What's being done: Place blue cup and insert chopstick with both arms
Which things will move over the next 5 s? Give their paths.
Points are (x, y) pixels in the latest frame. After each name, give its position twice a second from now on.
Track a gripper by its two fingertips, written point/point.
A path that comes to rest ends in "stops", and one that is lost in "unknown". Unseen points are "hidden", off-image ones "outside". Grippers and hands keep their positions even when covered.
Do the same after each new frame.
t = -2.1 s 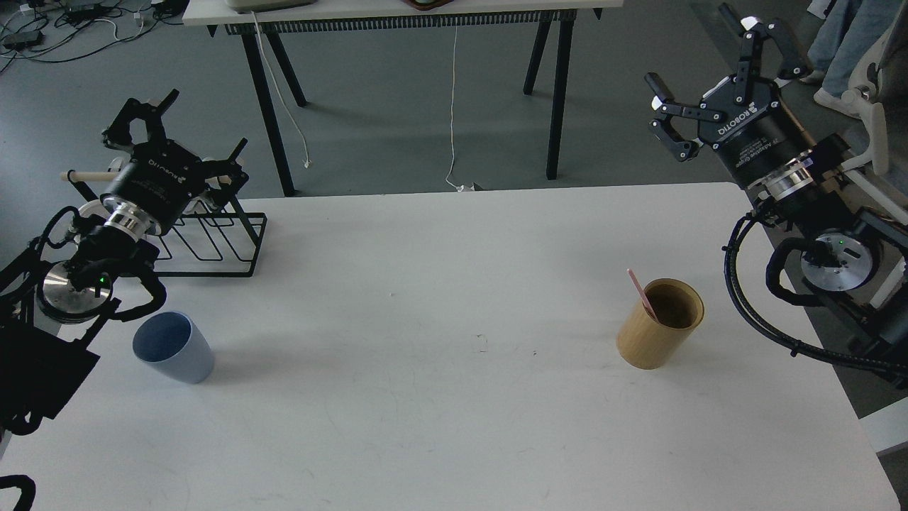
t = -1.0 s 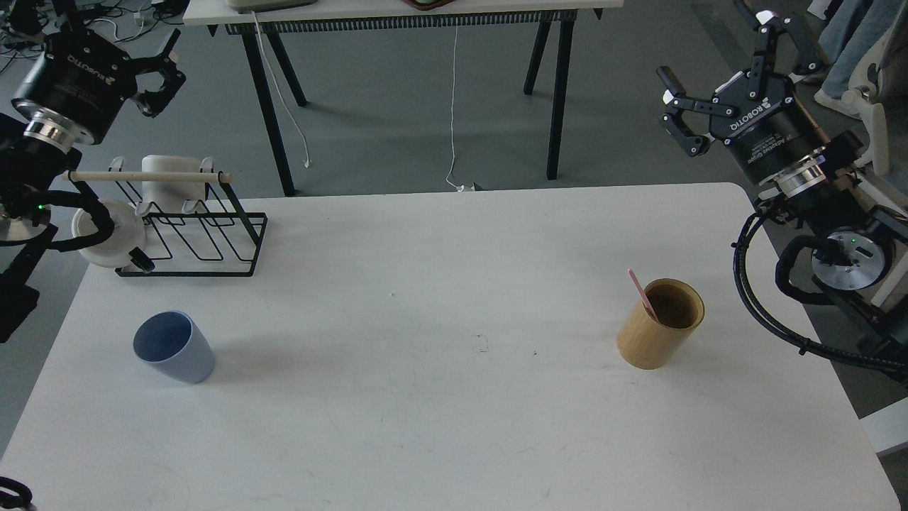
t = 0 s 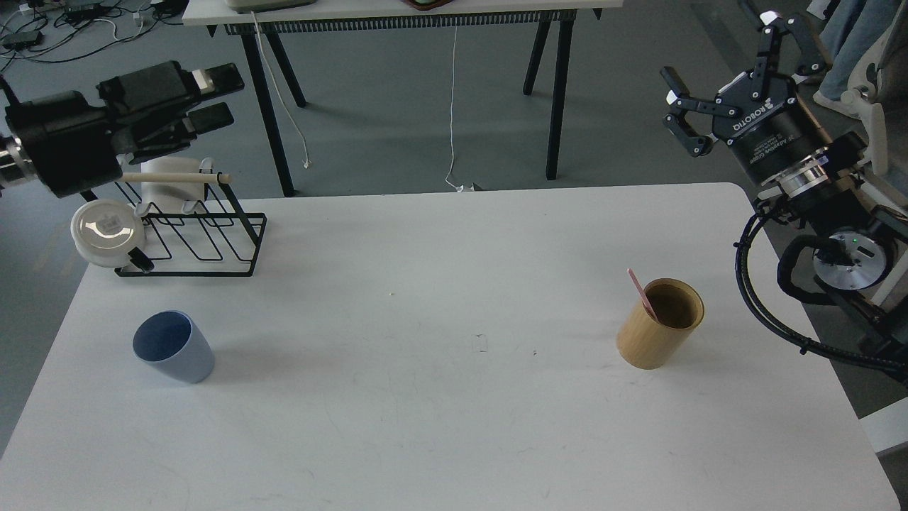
blue cup: (173, 348) (173, 348) (173, 348) (173, 348) (173, 348) (173, 348) (171, 349) (185, 333) (261, 293) (414, 295) (431, 304)
robot's left gripper: (240, 63)/(234, 102) (168, 239)/(123, 232) (134, 246)/(84, 243) (154, 290)/(106, 288) (158, 318)/(110, 318) (158, 331)/(116, 331) (151, 337)/(138, 336) (149, 336)/(149, 336) (239, 273)/(239, 273) (403, 277)/(403, 276) (434, 282)/(433, 280)
robot's right gripper: (739, 0)/(667, 64) (739, 16)/(669, 77) (741, 22)/(672, 83) (741, 32)/(673, 91) (741, 38)/(674, 97) (741, 46)/(674, 103) (741, 52)/(675, 109) (739, 64)/(674, 119) (783, 43)/(711, 97) (814, 60)/(743, 111) (820, 72)/(751, 122)

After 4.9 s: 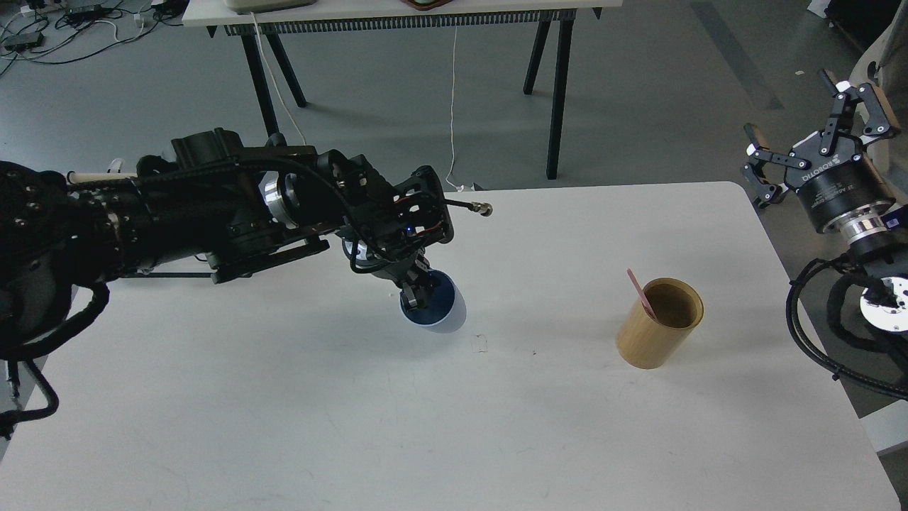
blue cup: (433, 301) (419, 324) (427, 330) (433, 334) stops
robot's left gripper: (429, 281)/(429, 279) (421, 304)/(421, 301) (428, 316)/(427, 310) (443, 326)/(437, 282) (517, 257)/(484, 225) (328, 42)/(341, 89) (186, 64)/(220, 113) (181, 54)/(218, 105) (186, 64)/(223, 115) (199, 66)/(236, 116) (207, 81)/(244, 131)
robot's right gripper: (820, 71)/(751, 121) (820, 80)/(752, 129) (819, 83)/(752, 132) (814, 89)/(748, 136) (814, 86)/(747, 133) (831, 45)/(759, 100) (756, 30)/(719, 94) (677, 179)/(698, 189) (660, 292)/(694, 252) (639, 295)/(672, 258) (615, 290)/(633, 273)

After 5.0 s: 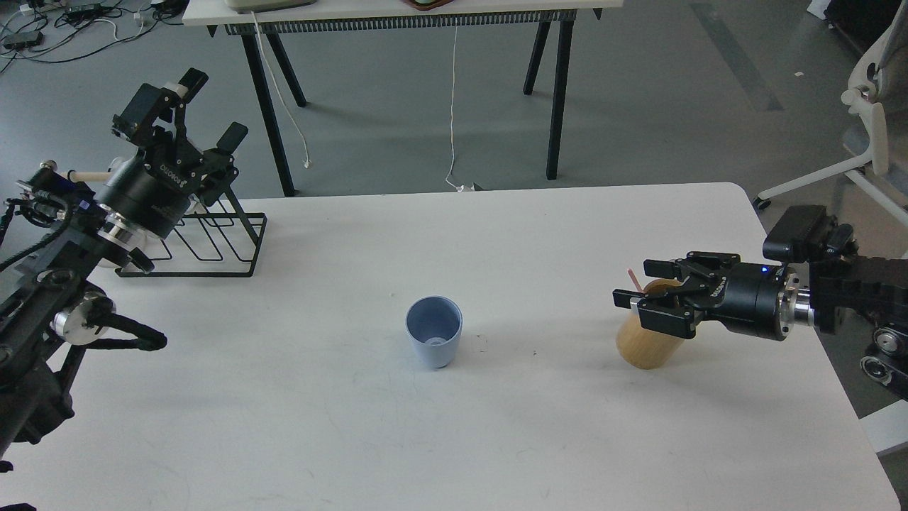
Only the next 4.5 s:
pink chopstick: (650, 308) (650, 308) (647, 302) (658, 294) (673, 265) (650, 207) (532, 193) (460, 241) (437, 265) (439, 281)
robot's left gripper: (207, 80)/(243, 130) (211, 88)/(246, 136) (212, 91)/(248, 140) (220, 94)/(255, 142) (232, 101)/(266, 149) (243, 121)/(274, 168) (229, 133)/(259, 180) (227, 140)/(256, 186) stops
robot's right gripper: (615, 291)/(633, 273) (622, 285)/(631, 276) (625, 275)/(628, 272) (653, 257)/(656, 254) (682, 211)/(685, 209) (677, 146)/(678, 145) (514, 129)/(516, 128) (446, 190)/(448, 188) (430, 213)/(438, 206) (422, 237)/(456, 202)

